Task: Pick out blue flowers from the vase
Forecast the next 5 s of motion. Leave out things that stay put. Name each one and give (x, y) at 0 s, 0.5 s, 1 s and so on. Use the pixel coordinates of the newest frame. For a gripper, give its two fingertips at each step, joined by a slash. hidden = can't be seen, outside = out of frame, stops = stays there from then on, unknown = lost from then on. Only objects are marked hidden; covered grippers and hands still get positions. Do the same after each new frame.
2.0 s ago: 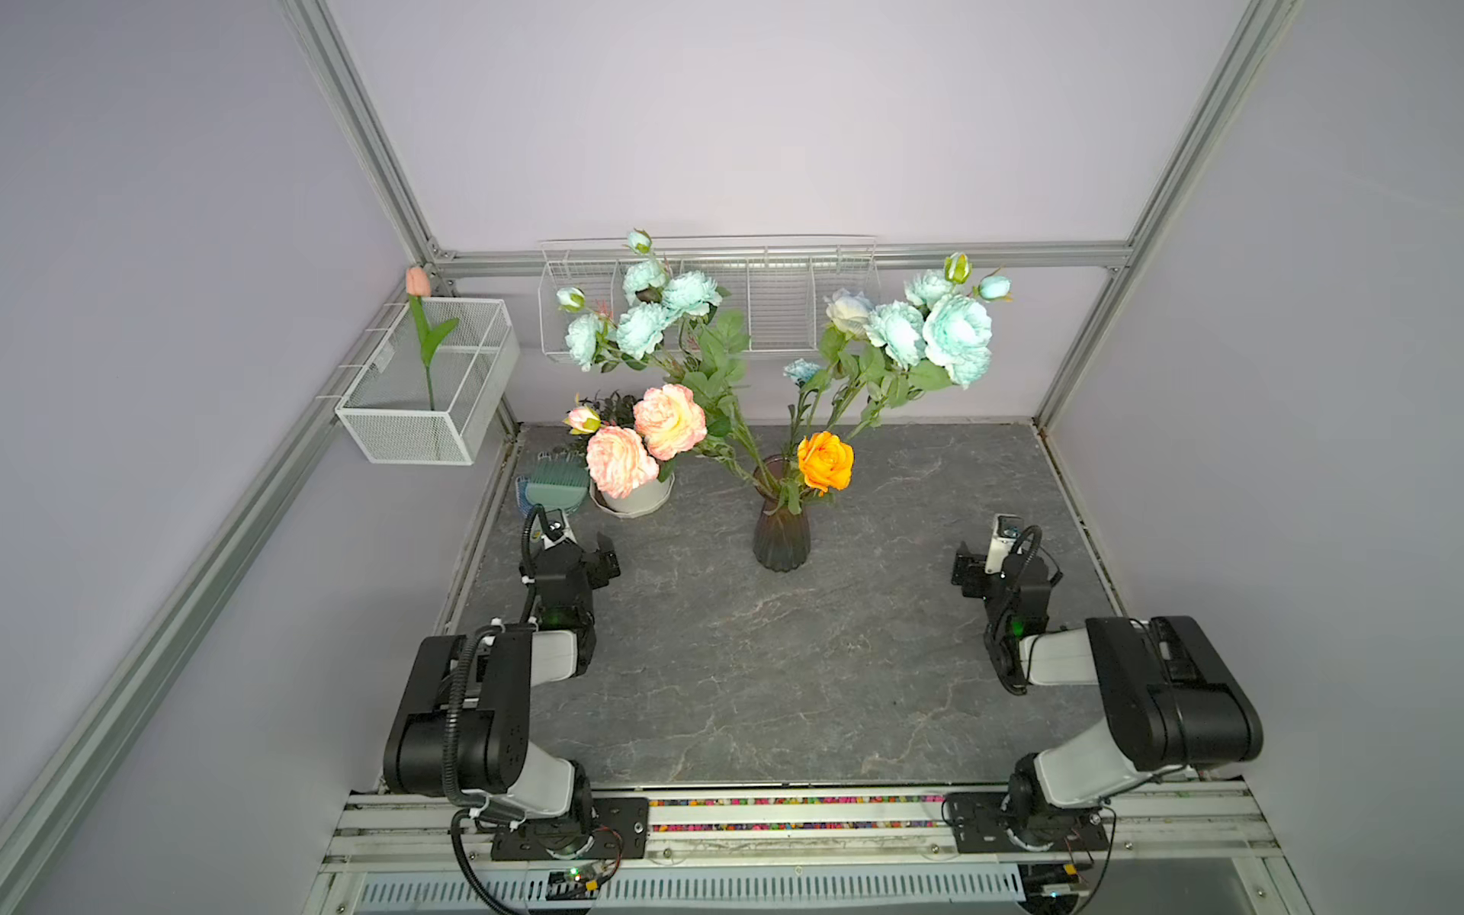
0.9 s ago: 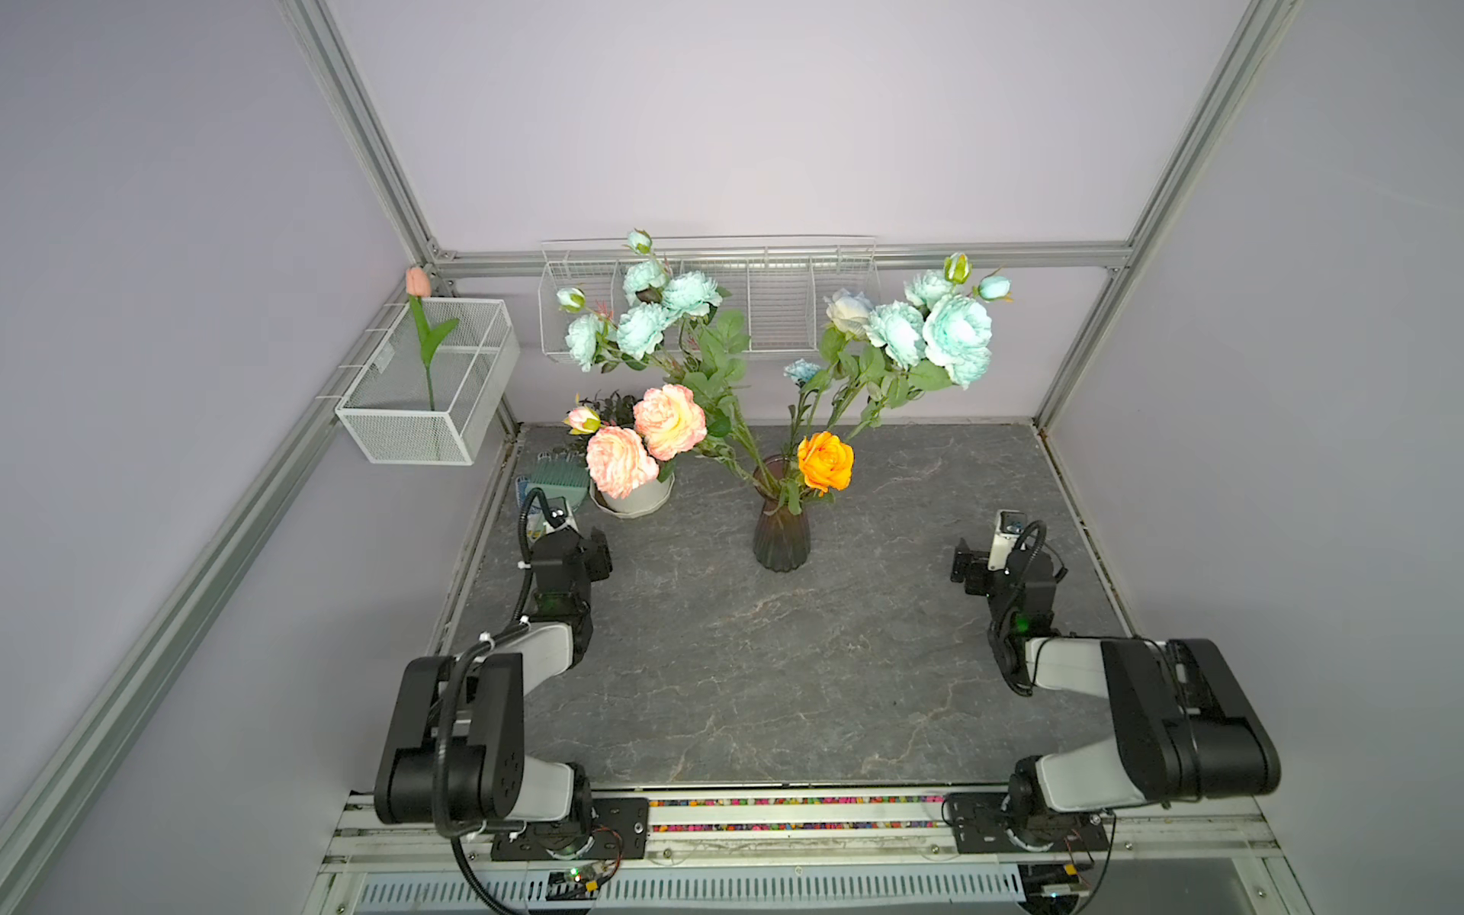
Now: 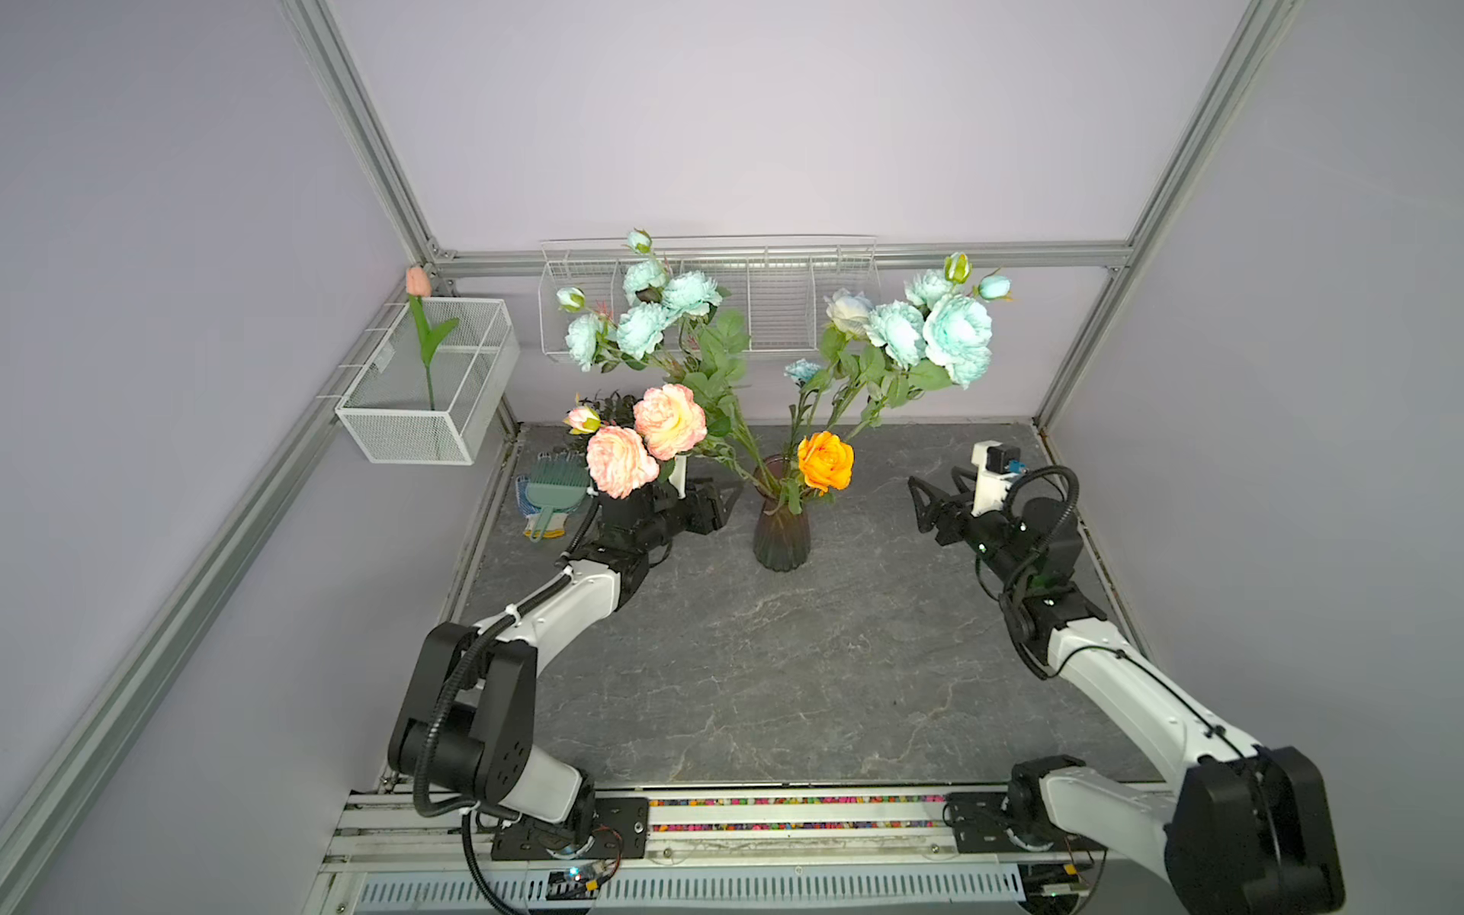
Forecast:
light blue rose stem: (901, 355) (901, 355) (899, 352) (887, 341) (892, 344) (891, 340) (890, 339) (886, 338) (882, 334) (888, 334) (902, 321)
light blue rose stem: (892, 359) (892, 359) (890, 359) (881, 350) (883, 350) (882, 345) (878, 345) (877, 346) (886, 358) (907, 391) (901, 391)
left gripper: (723, 480)/(741, 490) (737, 467)/(750, 487) (746, 469)/(755, 492) (753, 471)/(757, 492) stops
right gripper: (908, 478)/(954, 471) (860, 467)/(899, 457) (849, 439)/(887, 428) (837, 432)/(876, 423) (840, 434)/(877, 425) (838, 422)/(873, 413) (846, 412)/(881, 405) (836, 427)/(871, 418) (821, 422)/(845, 414) (823, 416)/(832, 412) (831, 404)/(839, 399)

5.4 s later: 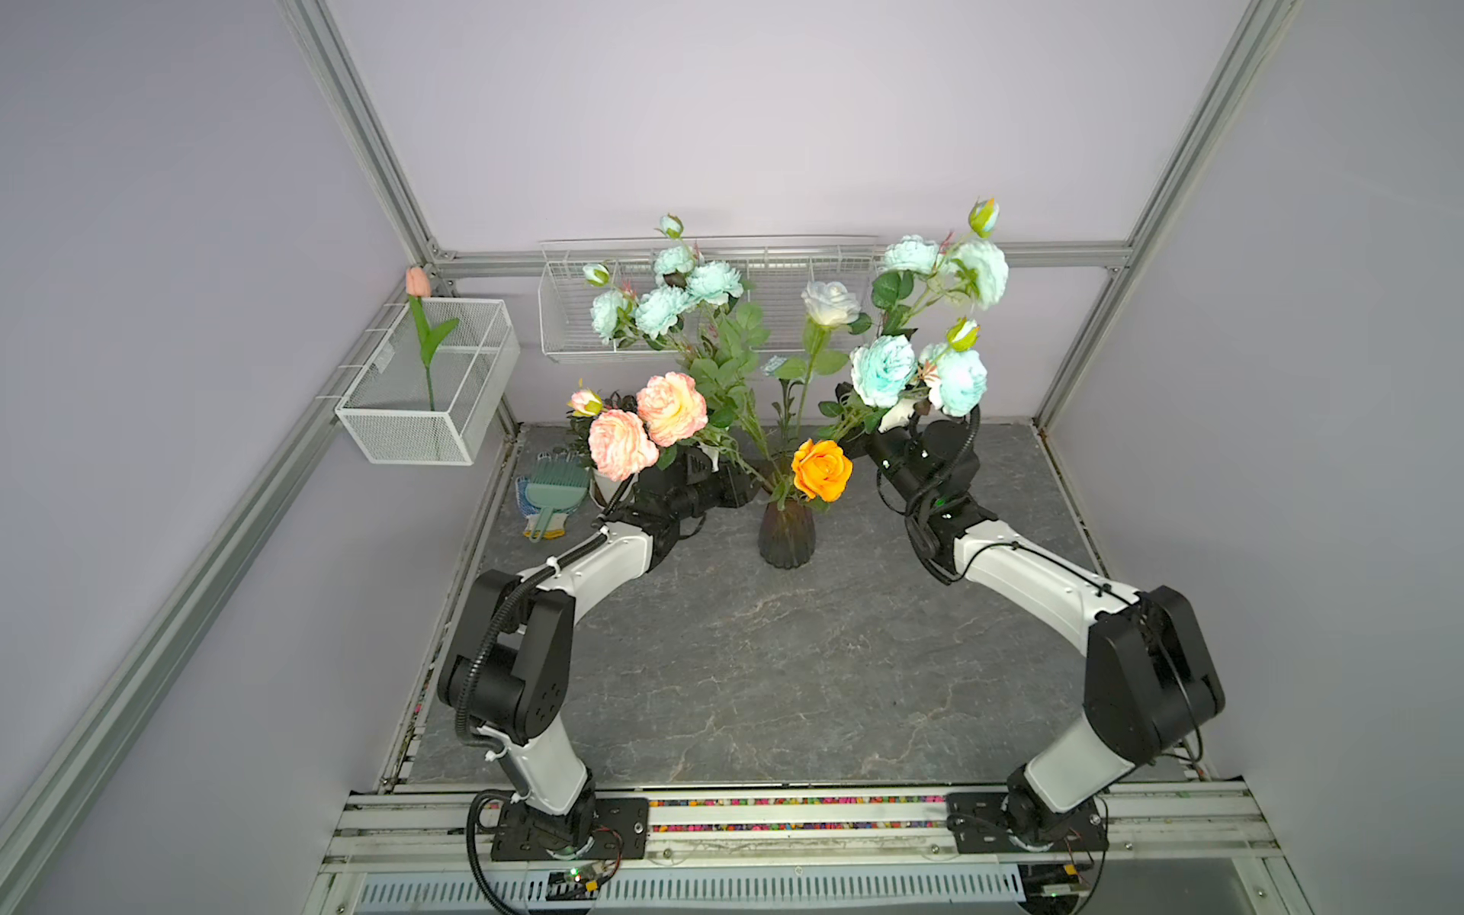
light blue rose stem: (913, 311) (955, 260) (1080, 162) (1034, 223) (951, 359) (921, 422) (878, 469) (856, 490) (839, 502) stops
light blue rose stem: (897, 391) (899, 406) (901, 471) (916, 455) stops
right gripper: (837, 393)/(844, 389) (871, 353)/(878, 348) (953, 292)/(964, 286) (949, 345)/(959, 338) (914, 436)/(921, 429) (889, 472)/(894, 465) (858, 490)/(860, 483) (837, 506)/(840, 497) (829, 510)/(837, 491) (867, 483)/(883, 469) (869, 512)/(899, 503)

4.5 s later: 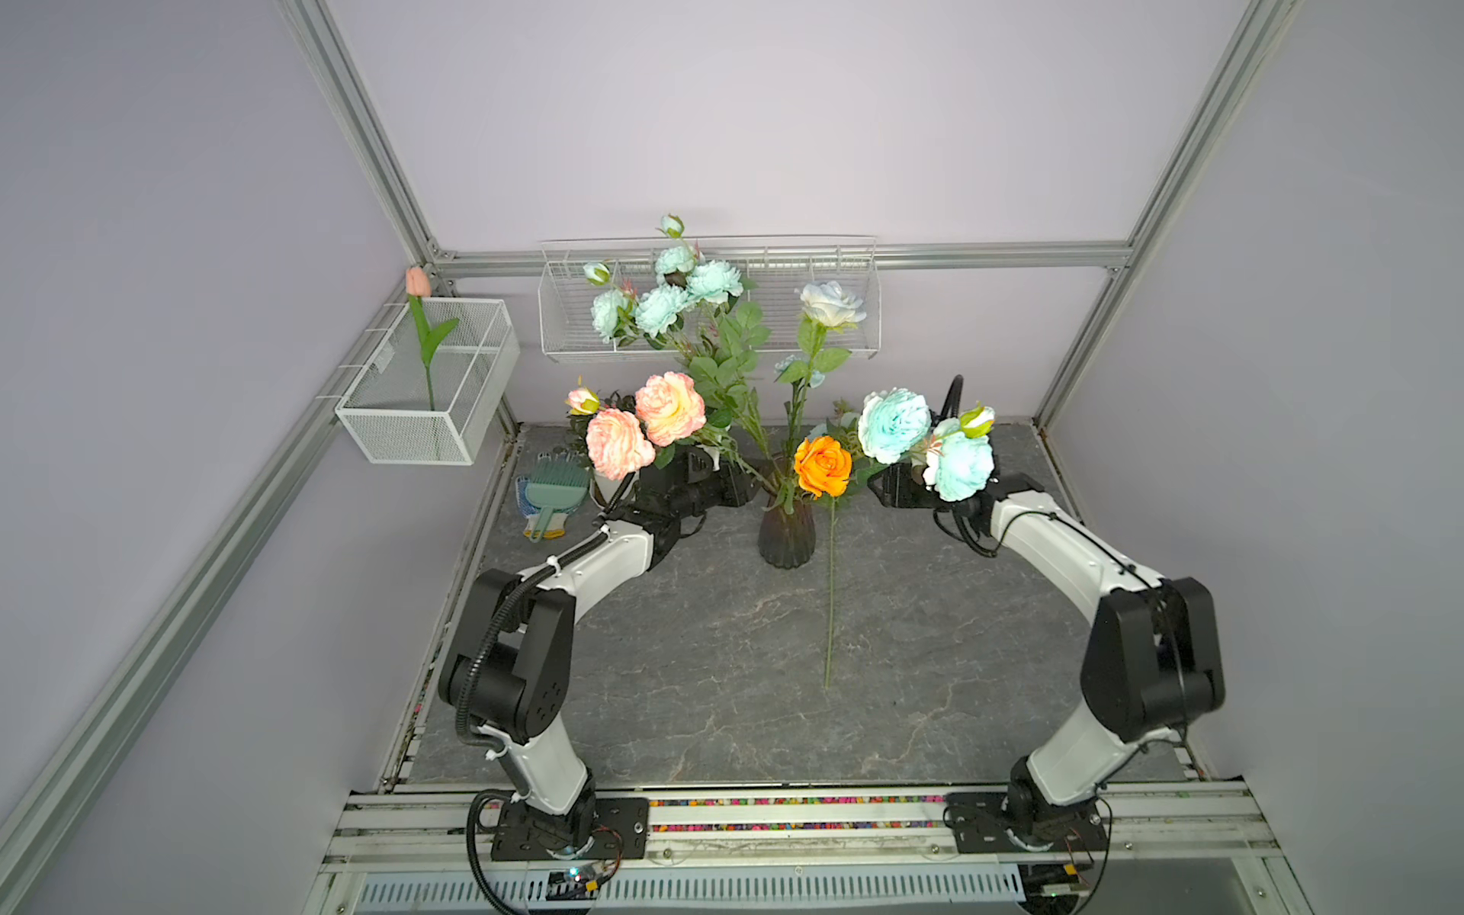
light blue rose stem: (910, 448) (913, 448) (910, 447) (901, 440) (893, 429) (888, 414) (886, 391) (909, 349) (1002, 286) (1079, 245) (1001, 304)
right gripper: (867, 483)/(883, 469) (869, 512)/(899, 503) (846, 497)/(877, 485) (836, 492)/(864, 476) (826, 484)/(851, 466) (823, 474)/(841, 460) (828, 456)/(837, 449) (844, 412)/(852, 407) (902, 358)/(912, 353) (966, 349)/(977, 342) (945, 403)/(952, 398)

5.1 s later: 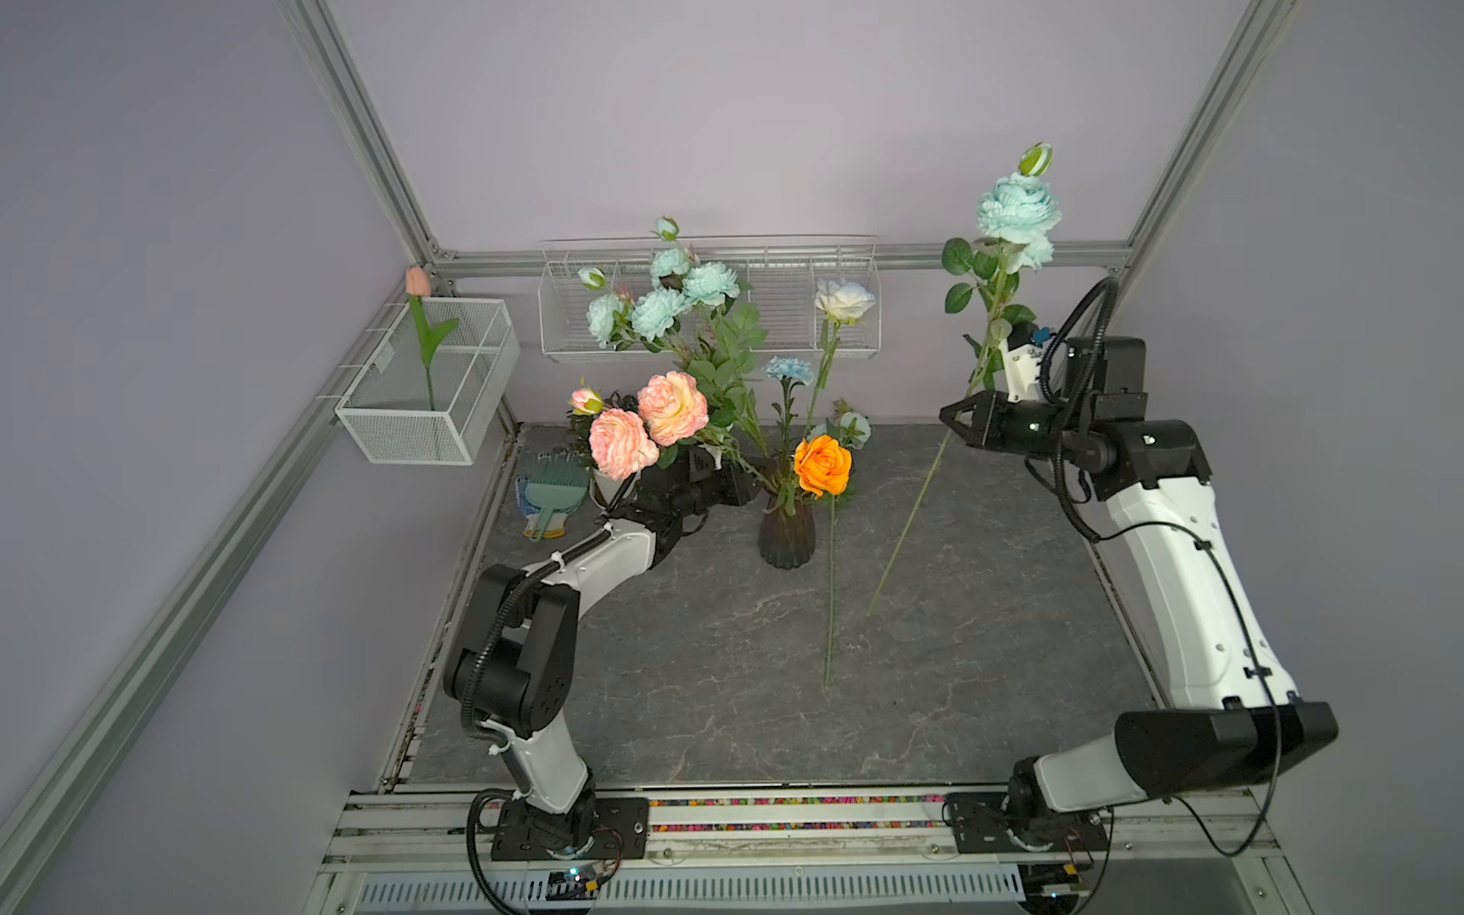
light blue rose stem: (986, 316) (953, 404) (931, 458) (902, 475) (888, 483) stops
right gripper: (940, 414)/(947, 409) (930, 471)/(937, 467) (917, 505)/(924, 501) (898, 506)/(905, 502) (889, 504)/(897, 494) (887, 501)/(897, 483) (912, 457)/(926, 447) (875, 464)/(888, 451) (847, 467)/(858, 450) (830, 460)/(839, 442) (819, 471)/(826, 453)

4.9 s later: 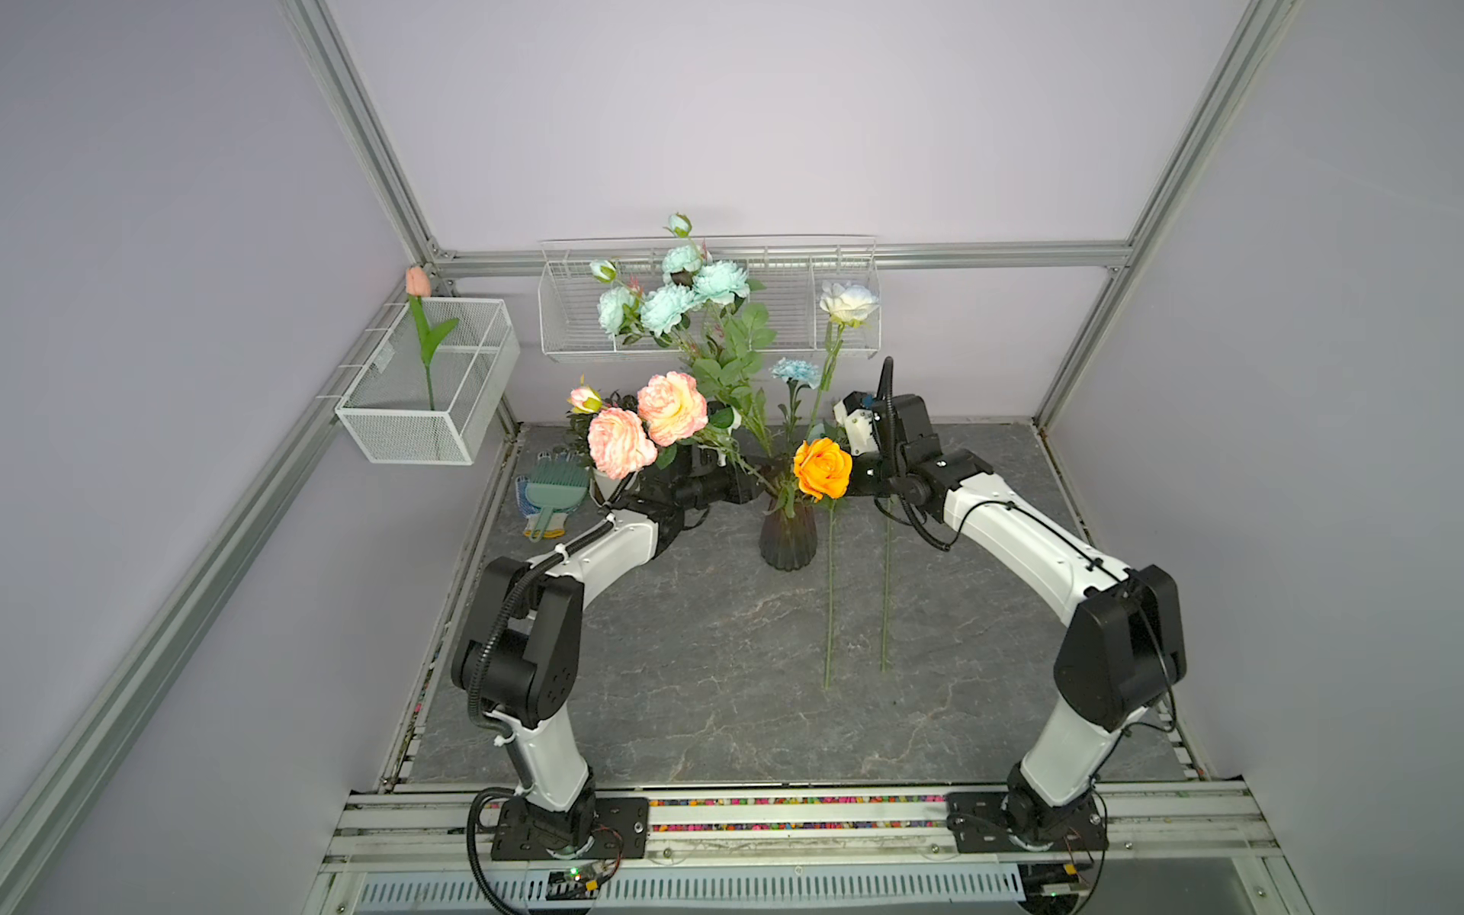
light blue peony stem: (725, 332) (739, 327) (743, 325) (702, 336) (676, 347) (700, 337) (717, 336) (729, 336) stops
right gripper: (819, 471)/(826, 453) (819, 471)/(826, 453) (819, 471)/(826, 453) (808, 460)/(814, 439) (803, 445)/(810, 426) (812, 453)/(819, 433) (817, 467)/(823, 446) (817, 468)/(823, 448) (827, 432)/(841, 414) (780, 428)/(794, 410) (751, 419)/(766, 400)

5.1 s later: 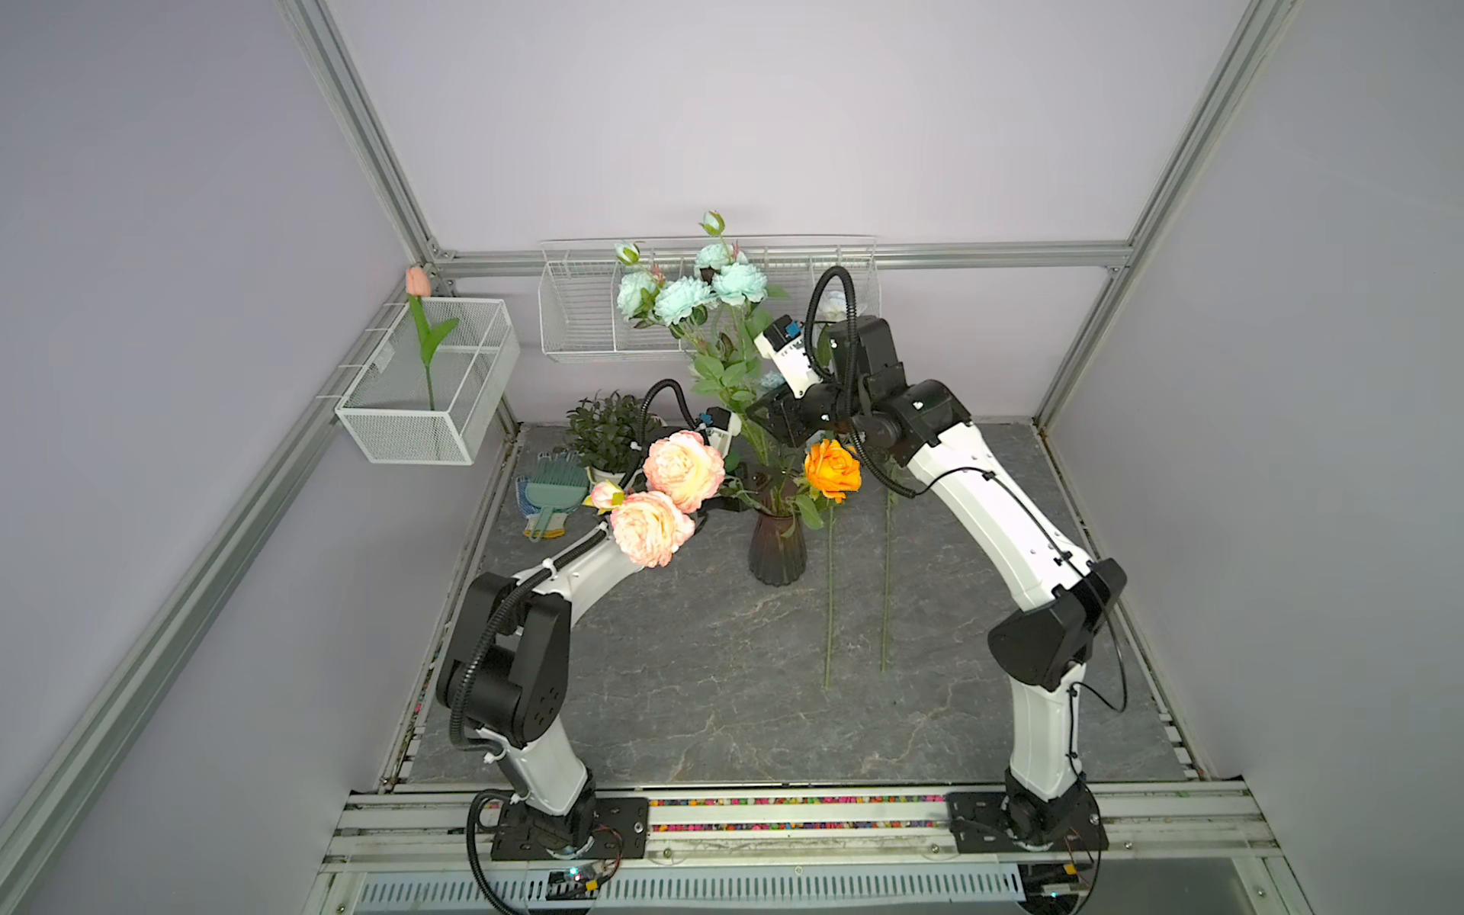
light blue peony stem: (739, 334) (739, 334) (737, 334) (753, 313) (769, 300) (785, 287) (799, 273) (804, 255) (842, 201) (972, 128) (1194, 137)
right gripper: (746, 416)/(762, 398) (743, 416)/(757, 400) (746, 412)/(750, 407) (757, 396)/(762, 391) (767, 385)/(772, 380) (777, 375)/(781, 368) (785, 362)/(790, 355) (789, 342)/(793, 336) (812, 304)/(817, 297) (901, 242)/(910, 233) (1061, 231)/(1073, 220)

